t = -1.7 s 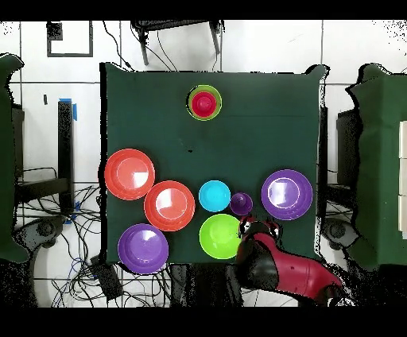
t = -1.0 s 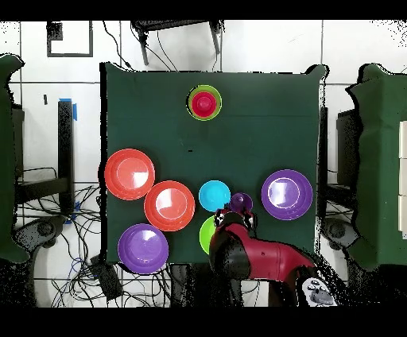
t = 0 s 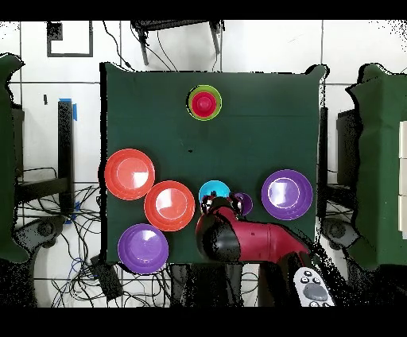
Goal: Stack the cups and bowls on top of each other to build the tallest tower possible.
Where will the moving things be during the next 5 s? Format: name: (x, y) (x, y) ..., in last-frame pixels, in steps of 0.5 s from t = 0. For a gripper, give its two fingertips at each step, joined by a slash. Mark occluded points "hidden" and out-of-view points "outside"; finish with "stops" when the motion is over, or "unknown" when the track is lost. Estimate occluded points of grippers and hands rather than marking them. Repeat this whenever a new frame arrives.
gripper: (218, 192)/(231, 193) (205, 181)/(218, 182) (204, 175)/(216, 176) (206, 174)/(218, 175) (203, 171)/(215, 172) (206, 164)/(218, 165) (215, 165)/(228, 166) (219, 166)/(231, 166) (213, 167)/(224, 167) (209, 169)/(221, 168) (212, 166)/(224, 166)

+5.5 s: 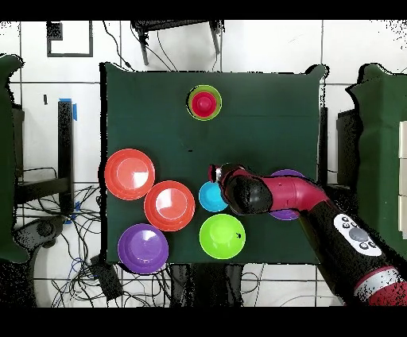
gripper: (214, 164)/(226, 163) (218, 164)/(229, 163) (220, 169)/(231, 168) (215, 169)/(226, 168) (210, 170)/(222, 168) (210, 172)/(221, 170) (211, 173)/(222, 172) (211, 172)/(222, 171) (215, 173)/(226, 173) (225, 177)/(236, 177) (228, 181)/(238, 181)

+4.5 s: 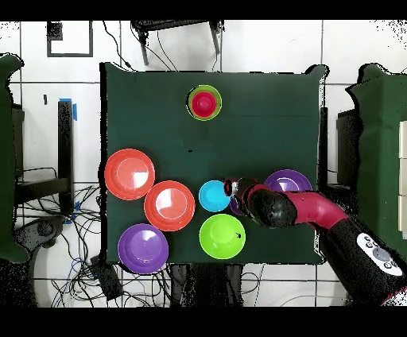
gripper: (225, 177)/(236, 177) (228, 181)/(238, 181) (223, 182)/(233, 181) (213, 180)/(223, 178) (209, 181)/(220, 179) (207, 183)/(217, 180) (205, 182)/(215, 180) (205, 185)/(216, 182) (206, 187)/(216, 183) (202, 184)/(212, 180) (201, 173)/(211, 169)

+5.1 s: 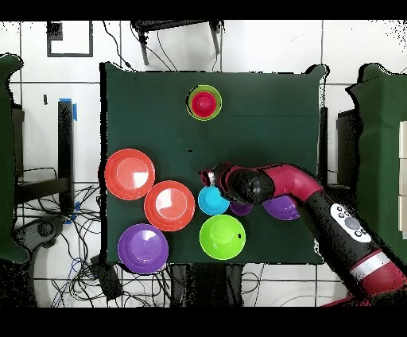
gripper: (201, 170)/(211, 166) (205, 163)/(215, 159) (206, 163)/(216, 159) (207, 165)/(217, 161) (207, 170)/(217, 166) (208, 170)/(218, 165) (210, 173)/(219, 167) (212, 172)/(221, 166) (214, 172)/(223, 166) (219, 172)/(228, 166) (222, 174)/(231, 169)

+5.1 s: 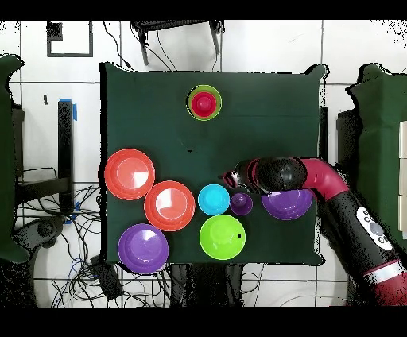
gripper: (222, 175)/(230, 170) (215, 188)/(224, 181) (212, 192)/(220, 186) (213, 190)/(221, 184) (214, 189)/(223, 182) (219, 189)/(228, 182) (223, 190)/(231, 183) (223, 190)/(231, 183) (219, 191)/(227, 184) (212, 193)/(218, 188) (214, 190)/(214, 190)

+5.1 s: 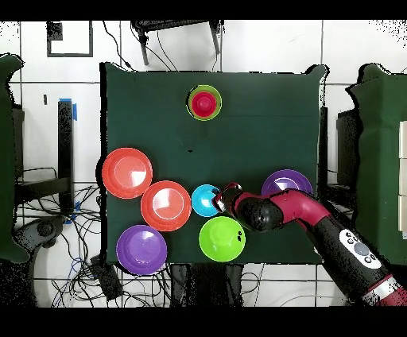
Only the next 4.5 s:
blue cup: (207, 200) (207, 197) (208, 183) (204, 158) (213, 142) (227, 134) (232, 129) (221, 115) (195, 88) (182, 68)
gripper: (214, 190)/(214, 190) (216, 188)/(216, 188) (217, 172)/(217, 172) (213, 148)/(213, 148) (221, 125)/(221, 125) (237, 123)/(237, 123) (245, 118)/(245, 118) (234, 101)/(234, 101) (205, 72)/(205, 72) (192, 50)/(192, 50)

